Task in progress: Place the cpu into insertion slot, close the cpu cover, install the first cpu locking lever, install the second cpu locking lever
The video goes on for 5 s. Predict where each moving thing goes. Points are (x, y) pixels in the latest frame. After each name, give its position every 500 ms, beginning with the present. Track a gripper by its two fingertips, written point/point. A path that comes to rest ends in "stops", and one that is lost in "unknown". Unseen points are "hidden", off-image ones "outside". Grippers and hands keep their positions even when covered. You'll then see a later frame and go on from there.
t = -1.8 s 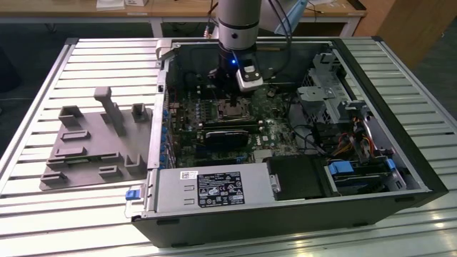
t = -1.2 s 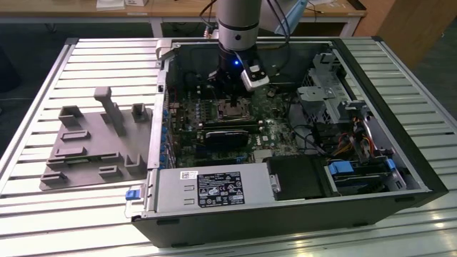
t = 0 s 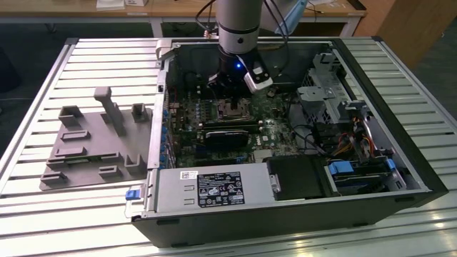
gripper: (234, 109)/(234, 109) (234, 110)/(234, 110) (234, 109)/(233, 109) (232, 109)/(232, 109) (230, 110)/(230, 110) (227, 110)/(226, 110) (225, 111)/(225, 111) stops

